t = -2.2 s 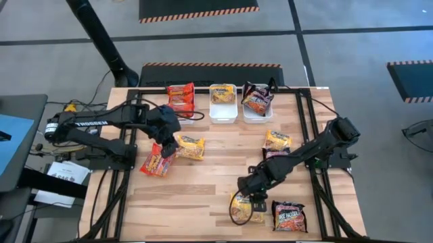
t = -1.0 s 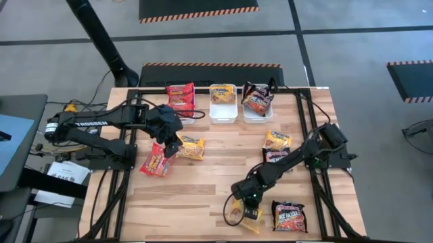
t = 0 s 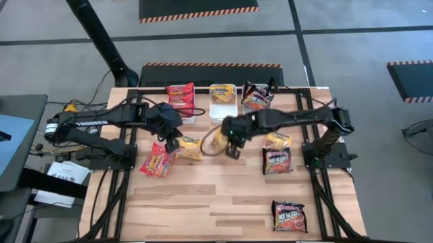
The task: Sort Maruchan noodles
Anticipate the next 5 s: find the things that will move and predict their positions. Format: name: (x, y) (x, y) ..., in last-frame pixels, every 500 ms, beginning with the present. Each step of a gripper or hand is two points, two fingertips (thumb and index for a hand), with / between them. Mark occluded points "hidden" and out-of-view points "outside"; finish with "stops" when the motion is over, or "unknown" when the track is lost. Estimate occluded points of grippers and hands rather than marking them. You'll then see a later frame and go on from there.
yellow noodle packet: (224, 140) (221, 101) (223, 85) (223, 91) (222, 95) (223, 102) stops
human hand: outside outside outside (249, 242)/(252, 236) (248, 236)/(247, 227) outside outside outside outside outside outside
robot's left gripper: (183, 135)/(183, 135) (183, 132)/(183, 132) (183, 131)/(183, 131) (182, 126)/(182, 126) stops
robot's right gripper: (228, 141)/(228, 141) (230, 102)/(230, 102) (230, 85)/(230, 85) (227, 91)/(227, 91) (226, 94)/(226, 92) (229, 92)/(230, 86) (250, 115)/(252, 110) (268, 144)/(271, 139) (279, 153)/(284, 149) (280, 159)/(288, 154) (276, 164)/(284, 159)

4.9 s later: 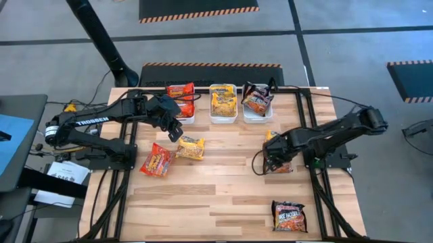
black noodle packet: (277, 161) (277, 161) (270, 140) (263, 119) (260, 112) (259, 108) stops
robot's left gripper: (182, 124)/(182, 124) (182, 124)/(182, 124) (182, 124)/(182, 124) (182, 124)/(182, 124) (182, 124)/(182, 124) (182, 124)/(182, 124) (182, 124)/(182, 124) (182, 124)/(182, 124) (181, 126)/(181, 127) (179, 127)/(183, 132) (188, 141)/(191, 145)
robot's right gripper: (276, 164)/(284, 158) (276, 164)/(278, 163) (265, 162)/(266, 162) (260, 120)/(260, 120) (261, 96)/(261, 96) (259, 105)/(259, 105) (258, 107)/(261, 104) (253, 112)/(258, 109) (253, 119)/(257, 115) (258, 123)/(262, 119) (262, 121)/(266, 117)

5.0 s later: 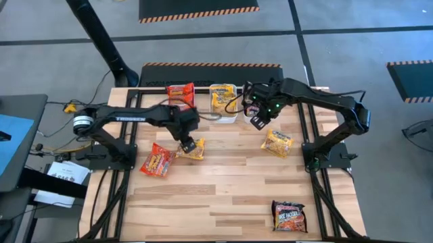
yellow noodle packet: (190, 148) (190, 148) (201, 151) (205, 157) (209, 160) (210, 161) (210, 161) (210, 162) (210, 164) (210, 166) (210, 168)
robot's left gripper: (188, 141)/(191, 145) (189, 149)/(192, 154) (195, 155)/(196, 155) (204, 157)/(204, 157) (208, 154)/(208, 154) (209, 151)/(209, 152) (215, 143)/(214, 150) (215, 144)/(214, 151) (214, 150)/(214, 156) (210, 158)/(210, 160) (214, 160)/(214, 160)

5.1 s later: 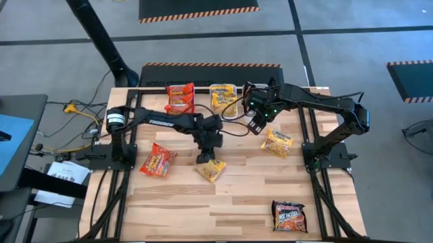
yellow noodle packet: (210, 168) (219, 153) (219, 131) (220, 125) (220, 125) (220, 125) (220, 125) (221, 128) (222, 131) (228, 122) (227, 104)
robot's left gripper: (215, 158)/(215, 158) (221, 146)/(221, 146) (220, 124)/(220, 124) (221, 120)/(221, 120) (220, 117)/(220, 118) (219, 113)/(221, 120) (220, 115)/(221, 122) (218, 118)/(219, 125) (220, 124)/(220, 124) (227, 121)/(227, 121) (220, 95)/(220, 95)

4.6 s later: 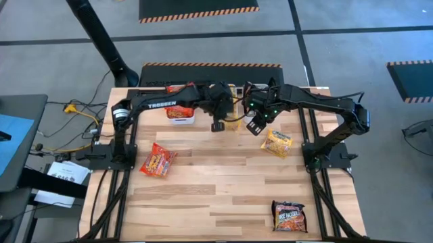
yellow noodle packet: (229, 119) (226, 100) (225, 102) (224, 105) (223, 108) stops
black noodle packet: (290, 217) (290, 217) (290, 217) (290, 217) (290, 217) (290, 217) (290, 217) (290, 217) (290, 217) (291, 222) (292, 225)
robot's left gripper: (227, 116)/(227, 116) (221, 94)/(221, 94) (223, 101)/(223, 101) (223, 102)/(223, 103) (217, 98)/(219, 102) (206, 107)/(207, 111) (209, 116)/(209, 119) (208, 127)/(209, 130) (212, 144)/(213, 148) (214, 149)/(215, 153) (214, 149)/(215, 153)
robot's right gripper: (256, 126)/(261, 121) (256, 126)/(261, 121) (256, 126)/(261, 121) (256, 126)/(261, 121) (259, 133)/(263, 128) (269, 161)/(273, 155) (277, 201)/(283, 196) (286, 216)/(293, 208) (291, 218)/(298, 211) (292, 225)/(298, 217) (292, 221)/(292, 220)

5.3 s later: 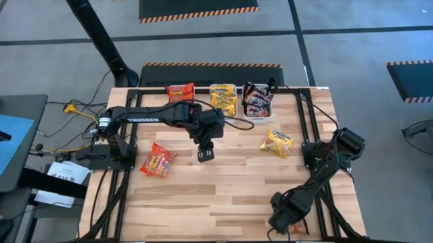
black noodle packet: (291, 221) (277, 191) (260, 153) (261, 123) (260, 109) stops
robot's left gripper: (212, 146)/(213, 150) (206, 126)/(207, 129) (191, 104)/(192, 108) (184, 102)/(184, 106) (183, 100)/(184, 104) (183, 100)/(184, 104) (183, 100)/(184, 104) (183, 100)/(184, 104) (184, 100)/(184, 104) (183, 99)/(184, 103) (182, 95)/(182, 99)
robot's right gripper: (290, 213)/(290, 213) (279, 189)/(279, 189) (262, 152)/(262, 152) (261, 115)/(261, 114) (258, 102)/(258, 102) (258, 104)/(258, 104) (258, 107)/(260, 104) (260, 112)/(264, 108) (257, 118)/(261, 114) (259, 116)/(262, 112) (258, 114)/(261, 110)

